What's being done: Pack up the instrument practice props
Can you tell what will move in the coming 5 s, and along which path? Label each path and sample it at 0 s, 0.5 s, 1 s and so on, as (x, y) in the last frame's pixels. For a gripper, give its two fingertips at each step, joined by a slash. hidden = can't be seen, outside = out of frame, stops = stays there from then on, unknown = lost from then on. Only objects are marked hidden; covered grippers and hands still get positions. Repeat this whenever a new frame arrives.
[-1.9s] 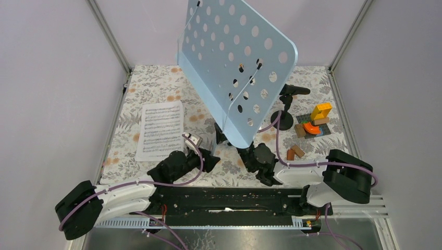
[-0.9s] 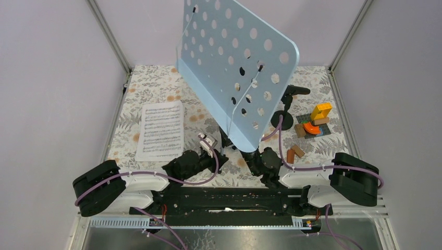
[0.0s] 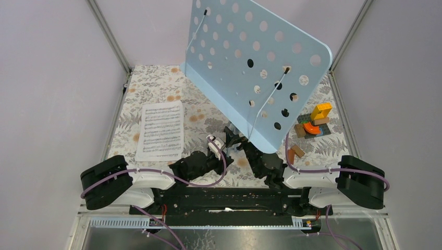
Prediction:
light blue music stand: (251, 75) (254, 76) (256, 77) (255, 78) (255, 78) (264, 80) (264, 85) (273, 86) (269, 76) (208, 71) (186, 81)
robot's left gripper: (232, 158)/(234, 159) (232, 157)/(240, 165) (230, 166)/(232, 168) (231, 166)/(234, 168) (234, 165)/(237, 167) (237, 159)/(245, 167) (224, 155)/(237, 168) (234, 147)/(247, 160) (240, 151)/(246, 157) (218, 155)/(226, 158) (210, 162)/(218, 162)
robot's right gripper: (225, 128)/(246, 122) (227, 129)/(247, 123) (227, 131)/(247, 124) (229, 139)/(248, 128) (226, 138)/(244, 128) (232, 135)/(242, 130) (230, 141)/(239, 134) (231, 146)/(240, 139) (231, 142)/(240, 136) (202, 135)/(211, 129) (191, 137)/(199, 133)

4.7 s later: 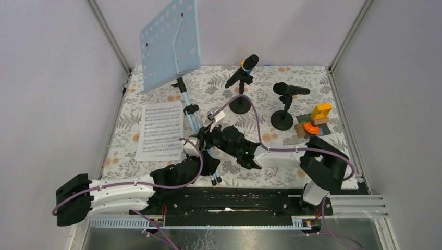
light blue music stand: (177, 69) (194, 93) (201, 97) (215, 97) (215, 102) (212, 103) stops
white-banded microphone with stand: (242, 84) (242, 84) (242, 84) (244, 85) (280, 100) (285, 101) stops
robot's left gripper: (210, 158)/(219, 159) (208, 163)/(216, 164) (208, 162)/(216, 162) (213, 161)/(220, 161) (206, 159)/(212, 159) (194, 160)/(212, 158) (199, 151)/(218, 152) (195, 151)/(214, 151) (197, 153)/(218, 155) (192, 150)/(212, 152) (185, 140)/(205, 146)
robot's right gripper: (190, 136)/(199, 130) (195, 138)/(203, 136) (198, 137)/(207, 136) (207, 136)/(217, 134) (209, 136)/(224, 126) (210, 135)/(226, 125) (222, 139)/(240, 131) (242, 144)/(262, 138) (266, 133)/(287, 136) (289, 127)/(306, 137) (283, 115)/(299, 121)

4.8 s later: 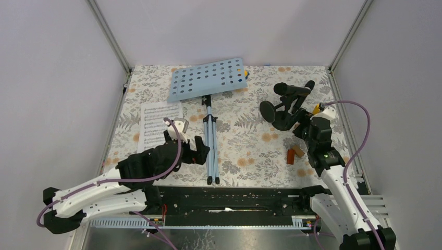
black microphone: (291, 90) (291, 90) (287, 88) (287, 88) (289, 88) (290, 88) (291, 87) (291, 85) (283, 96) (253, 114) (237, 119)
black round-base microphone stand: (283, 113) (283, 113) (282, 111) (282, 110) (283, 111) (283, 111) (283, 111) (284, 112) (275, 124) (251, 139) (239, 139)
robot's left gripper: (189, 143)/(209, 147) (180, 140)/(199, 146) (185, 143)/(204, 151) (185, 142)/(204, 151) (186, 143)/(205, 151) (186, 143)/(205, 152) (188, 144)/(207, 153) (189, 145)/(208, 154) (190, 144)/(208, 155) (188, 139)/(207, 147) (198, 137)/(216, 146)
robot's right gripper: (287, 118)/(303, 125) (276, 112)/(293, 114) (275, 110)/(288, 109) (283, 106)/(283, 106) (287, 108)/(295, 108) (282, 112)/(296, 111) (279, 102)/(288, 101) (283, 103)/(288, 102) (283, 116)/(288, 115) (242, 134)/(247, 131) (233, 131)/(238, 129)

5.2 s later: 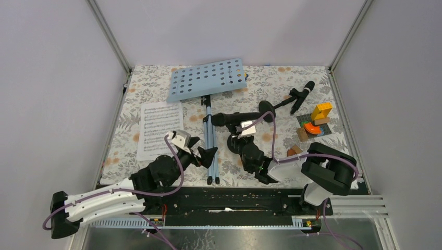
robot's left gripper: (199, 137)/(217, 146) (201, 138)/(218, 148) (206, 137)/(222, 150) (204, 123)/(217, 135) (222, 111)/(230, 129) (229, 113)/(233, 132) (229, 112)/(232, 131) (232, 111)/(234, 125) (233, 117)/(233, 126) (232, 118)/(233, 125) (231, 117)/(232, 129)
robot's right gripper: (233, 127)/(242, 125) (234, 133)/(250, 130) (240, 154)/(253, 144) (243, 144)/(255, 135) (246, 135)/(256, 121) (244, 130)/(252, 113) (243, 123)/(246, 116) (241, 125)/(244, 117) stops

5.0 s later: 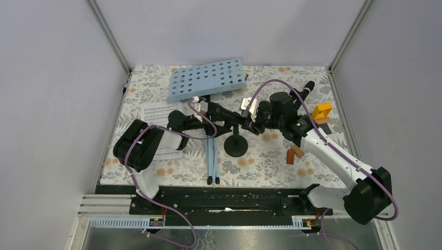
black microphone: (231, 116) (238, 102) (245, 110) (252, 123) (238, 123) (222, 120) stops
black round-base microphone stand: (235, 138) (234, 138) (233, 143) (232, 150) (232, 156) (229, 154) (229, 154) (229, 154) (229, 154) (233, 152) (229, 144)
robot's left gripper: (232, 118)/(232, 129) (232, 121)/(232, 125) (230, 120)/(231, 124) (225, 128)/(226, 132) (225, 140)/(228, 145) (220, 139)/(223, 143) (219, 139)/(222, 143) (220, 139)/(223, 144) (220, 139)/(224, 145) (216, 136)/(226, 150) (188, 120)/(205, 125)
robot's right gripper: (242, 127)/(244, 119) (246, 118)/(249, 110) (264, 122)/(271, 118) (257, 137)/(263, 137) (235, 125)/(240, 126) (218, 125)/(227, 127) (232, 132)/(242, 132) (231, 155)/(237, 145) (220, 147)/(223, 140) (225, 144)/(227, 140) (227, 132)/(230, 128)

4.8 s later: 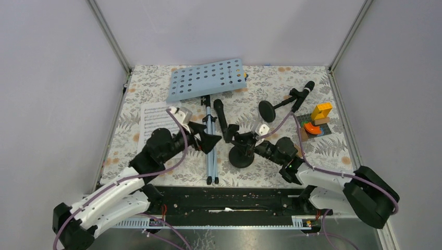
black round-base microphone stand: (240, 149) (212, 137) (187, 125) (184, 114) (190, 105) stops
robot's left gripper: (207, 126)/(221, 136) (153, 128)/(171, 126) (150, 136)/(169, 133) (149, 136)/(169, 133) (149, 136)/(169, 133) (149, 136)/(169, 133) (149, 136)/(169, 133) (152, 136)/(173, 133) stops
robot's right gripper: (231, 140)/(234, 135) (209, 124)/(212, 119) (178, 113)/(180, 110) (176, 105)/(179, 102) (187, 90)/(191, 87) (189, 103)/(198, 96) (208, 102)/(222, 96) (270, 91)/(285, 99) (284, 95)/(292, 106) (284, 98)/(287, 102) (282, 98)/(285, 101)

